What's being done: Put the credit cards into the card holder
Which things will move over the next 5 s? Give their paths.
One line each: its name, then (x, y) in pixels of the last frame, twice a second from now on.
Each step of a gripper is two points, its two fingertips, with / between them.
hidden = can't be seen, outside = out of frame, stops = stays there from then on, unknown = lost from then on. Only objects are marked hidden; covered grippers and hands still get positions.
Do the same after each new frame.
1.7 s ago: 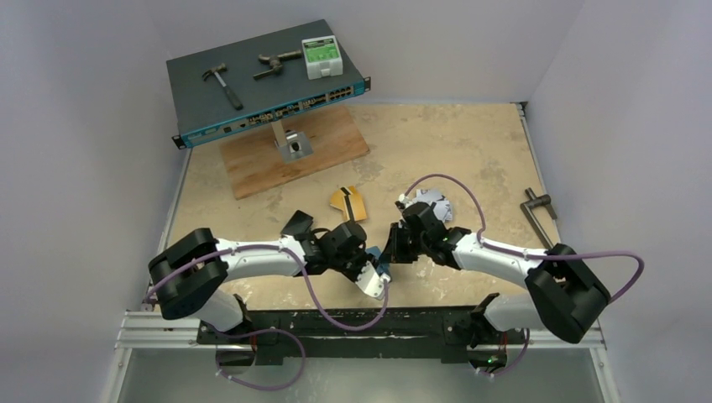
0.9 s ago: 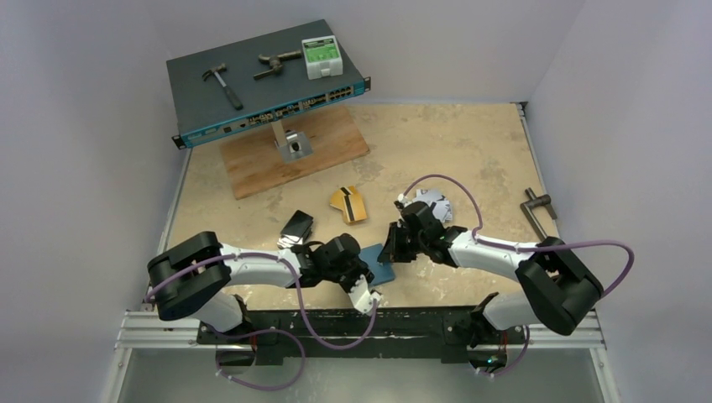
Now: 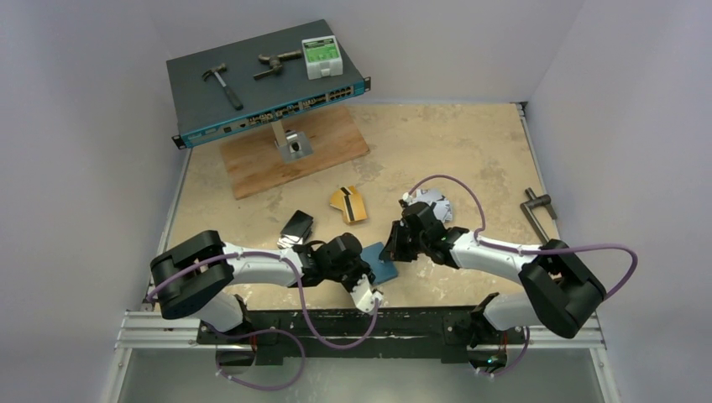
robot's right gripper: (380, 256)/(382, 256) (380, 253)/(381, 254) (381, 251)/(383, 252) (381, 250)/(383, 251) (379, 251)/(380, 252) (377, 252)/(379, 252) (376, 253)/(378, 253) (376, 255)/(377, 255) (372, 261)/(373, 261) (372, 270)/(376, 271) (381, 264)/(387, 265)

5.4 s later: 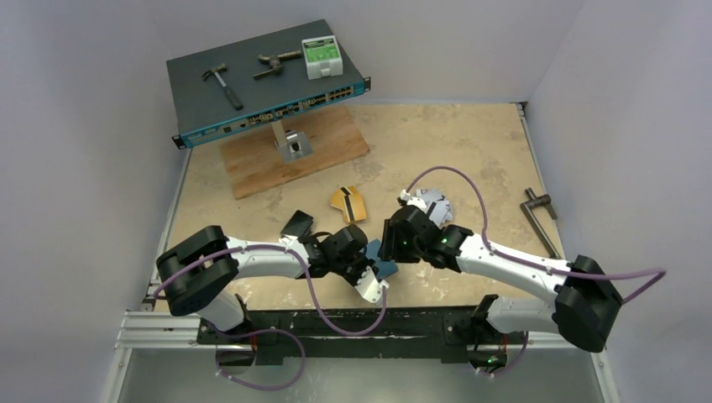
robot's right gripper: (379, 253)/(394, 254) (376, 252)/(387, 250) (377, 255)/(390, 251) (381, 253)/(384, 252) (378, 253)/(380, 252) (375, 261)/(377, 260) (377, 262)/(379, 261) (373, 250)/(385, 247) (377, 254)/(386, 251) (378, 251)/(380, 250) (377, 250)/(378, 250)

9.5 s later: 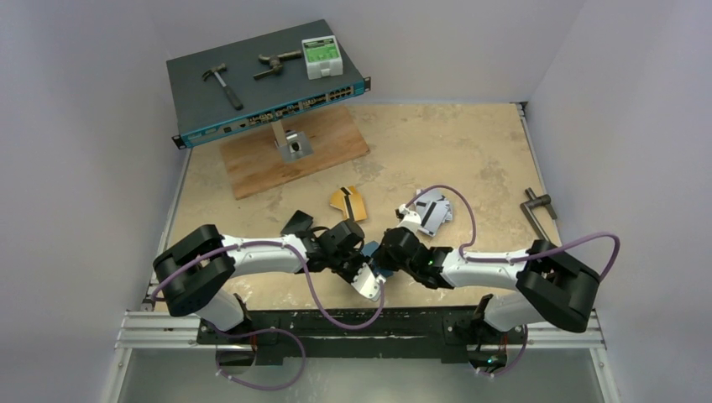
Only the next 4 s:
blue card holder: (377, 260) hidden hidden (388, 281) stops
robot's left gripper: (363, 266)/(362, 268) (362, 266)/(361, 268) (357, 271)/(356, 274) (334, 210)/(334, 247) (274, 181)/(296, 208) (246, 171)/(274, 179) (245, 178)/(273, 184) (248, 186)/(278, 193) (247, 184)/(277, 191)
robot's right gripper: (373, 258)/(375, 258) (371, 261)/(373, 262) (361, 269)/(371, 271) (369, 268)/(393, 270) (366, 200)/(398, 203) (446, 175)/(479, 186) (468, 174)/(500, 186) stops

